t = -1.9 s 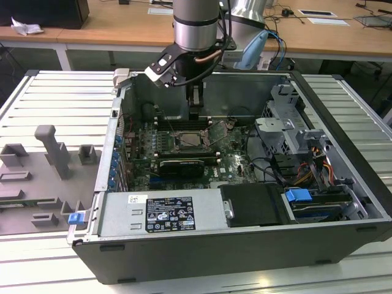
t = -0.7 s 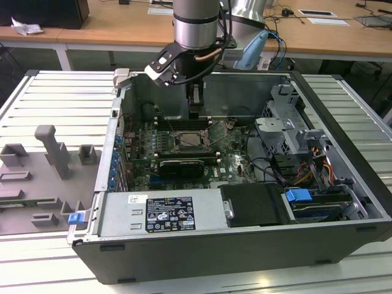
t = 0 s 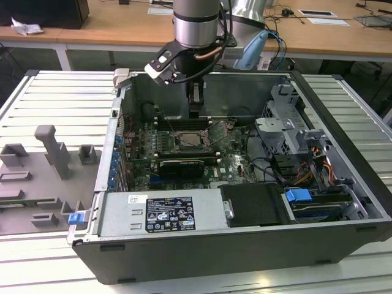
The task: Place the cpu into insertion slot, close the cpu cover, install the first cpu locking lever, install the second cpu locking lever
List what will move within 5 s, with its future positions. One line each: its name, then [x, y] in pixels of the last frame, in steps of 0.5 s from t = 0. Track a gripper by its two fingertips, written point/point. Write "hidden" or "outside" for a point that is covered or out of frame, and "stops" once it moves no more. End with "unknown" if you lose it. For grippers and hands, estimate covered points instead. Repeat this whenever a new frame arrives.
gripper: [193, 121]/[193, 120] [194, 119]/[194, 119] [202, 119]/[202, 118] [205, 118]/[205, 118] [210, 118]/[210, 118] [212, 119]/[212, 118] stops

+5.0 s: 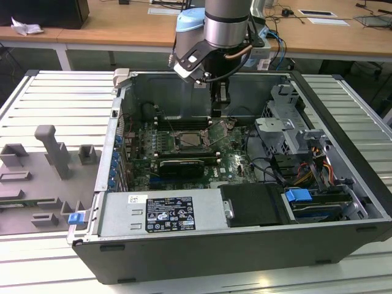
gripper: [215, 119]/[215, 119] [216, 120]/[216, 119] [218, 121]/[218, 121] [218, 122]/[218, 122] [219, 123]/[219, 123] [222, 125]/[222, 124] [228, 126]/[228, 126] [234, 127]/[234, 126] [234, 130]/[234, 130] stops

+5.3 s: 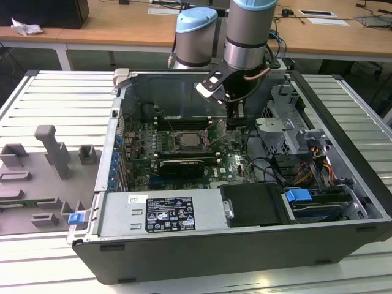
gripper: [230, 132]/[230, 131] [229, 132]/[229, 132] [228, 132]/[228, 132] [228, 132]/[228, 132] [227, 132]/[227, 132] [226, 132]/[226, 132] [225, 132]/[225, 132] [225, 131]/[225, 131] [224, 131]/[223, 131] stops

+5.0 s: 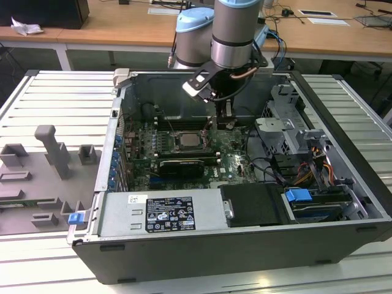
metal CPU socket cover: [209, 130] [208, 130] [208, 130] [207, 130] [206, 130] [205, 130] [204, 130] [203, 130] [202, 130] [198, 133] [190, 140]
gripper: [220, 131]/[220, 131] [219, 131]/[219, 131] [218, 131]/[218, 131] [217, 131]/[217, 131] [216, 131]/[216, 131] [214, 131]/[214, 131] [213, 131]/[213, 131] stops

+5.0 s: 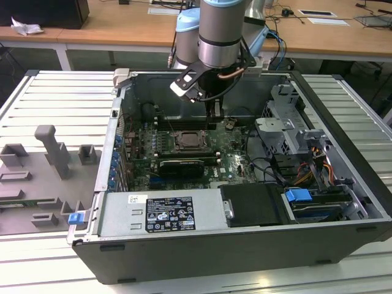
gripper: [211, 131]/[211, 131] [210, 131]/[210, 131] [210, 131]/[210, 131] [209, 131]/[209, 131] [209, 131]/[209, 131] [209, 131]/[209, 131] [207, 131]/[207, 131] [205, 131]/[205, 131] [201, 132]/[201, 131] [195, 132]/[195, 132] [193, 132]/[193, 132]

